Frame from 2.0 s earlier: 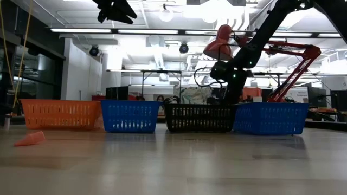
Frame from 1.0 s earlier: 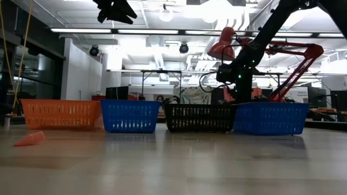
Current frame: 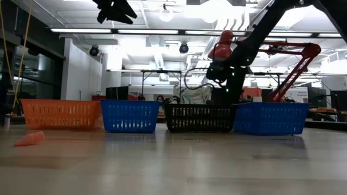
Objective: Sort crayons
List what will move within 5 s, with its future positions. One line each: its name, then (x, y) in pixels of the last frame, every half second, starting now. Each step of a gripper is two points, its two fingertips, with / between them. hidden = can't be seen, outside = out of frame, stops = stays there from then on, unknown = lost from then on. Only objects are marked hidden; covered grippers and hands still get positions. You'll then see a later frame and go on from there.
blue plastic basket: (131, 116) (131, 116) (131, 116) (131, 116) (131, 116) (128, 116) (123, 116) (117, 115) (117, 115) (119, 115) (121, 115)
orange plastic basket: (63, 114) (63, 114) (63, 114) (63, 114) (63, 114) (62, 114) (59, 114) (55, 114) stops
robot's left gripper: (133, 23)/(136, 18) (134, 26)/(138, 22) (155, 57)/(158, 54) (174, 109)/(176, 110) (172, 119)/(174, 121) (173, 98)/(175, 97) (164, 109)/(163, 108) (167, 113)/(167, 114) (165, 126)/(163, 128) (164, 126)/(164, 127) (169, 113)/(169, 113)
robot's right gripper: (224, 126)/(224, 126) (202, 103)/(202, 103) (222, 73)/(222, 73) (239, 57)/(239, 57) stops

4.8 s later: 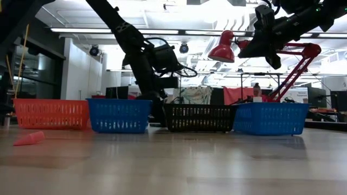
robot's left gripper: (164, 125)/(164, 125) (169, 91)/(169, 91) (169, 89)/(169, 89) (172, 117)/(171, 118) (164, 120)/(163, 120) (161, 125)/(158, 126) (164, 124)/(162, 126) (167, 124)/(164, 126) (166, 125)/(163, 127) (158, 128)/(156, 129) (156, 129)/(156, 129)

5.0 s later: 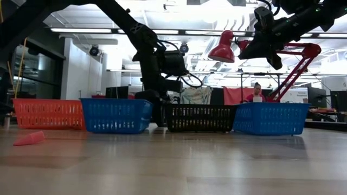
thin dark crayon: hidden hidden (153, 104) (164, 46) (150, 3) (144, 17) (85, 71) (76, 95) hidden hidden hidden
robot's left gripper: (156, 129)/(156, 129) (158, 125)/(158, 125) (155, 101)/(155, 101) (160, 52)/(160, 52) (148, 12)/(148, 12) (146, 15)/(146, 15) (70, 74)/(70, 74) (51, 94)/(51, 94) (54, 92)/(51, 93) (127, 46)/(128, 41) (135, 39)/(138, 31)
robot's right gripper: (239, 58)/(239, 58) (239, 58)/(239, 58) (239, 59)/(239, 59) (238, 58)/(238, 58) (219, 14)/(219, 14) (218, 16)/(218, 16) (218, 28)/(218, 28) (218, 32)/(218, 32) (218, 32)/(218, 32) (220, 10)/(220, 10) outside

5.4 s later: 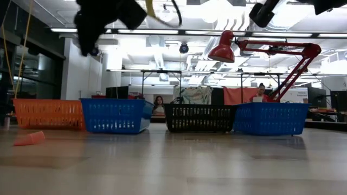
thin dark crayon: hidden hidden hidden hidden hidden hidden hidden hidden (138, 41) (134, 44) (129, 47)
robot's left gripper: (85, 55)/(89, 52) (25, 73)/(17, 69) (6, 109)/(1, 111) outside outside outside outside (59, 92)/(59, 92) (166, 27)/(166, 27) outside outside

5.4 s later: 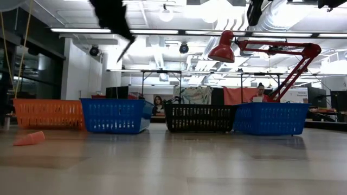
robot's left gripper: (136, 40)/(136, 40) (91, 75)/(91, 75) (81, 83)/(81, 83) (83, 80)/(84, 79) (142, 15)/(143, 9) outside (158, 10)/(158, 7) (157, 17)/(158, 14) (126, 68)/(128, 67) (104, 105)/(106, 105) (99, 112)/(99, 112)
robot's right gripper: outside outside outside outside outside (214, 3)/(214, 3) (214, 8)/(214, 8) (208, 13)/(208, 13) (200, 18)/(200, 18) (200, 22)/(200, 22) (200, 23)/(200, 23)

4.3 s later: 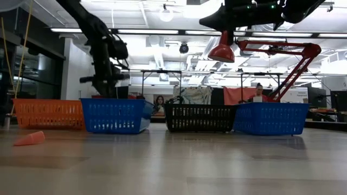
robot's left gripper: (107, 99)/(110, 99) (103, 110)/(103, 110) (99, 112)/(99, 112) (99, 120)/(99, 120) (107, 111)/(107, 111) (110, 119)/(110, 119) (111, 108)/(111, 108) (102, 109)/(105, 110) (105, 111)/(103, 112) (99, 124)/(97, 124) (96, 126)/(96, 126)
robot's right gripper: (200, 22)/(200, 22) (200, 23)/(200, 23) (200, 24)/(200, 24) (200, 24)/(200, 24) (200, 26)/(200, 26) (200, 27)/(201, 27) (201, 28)/(201, 28) (201, 30)/(201, 30) (201, 33)/(201, 33) stops

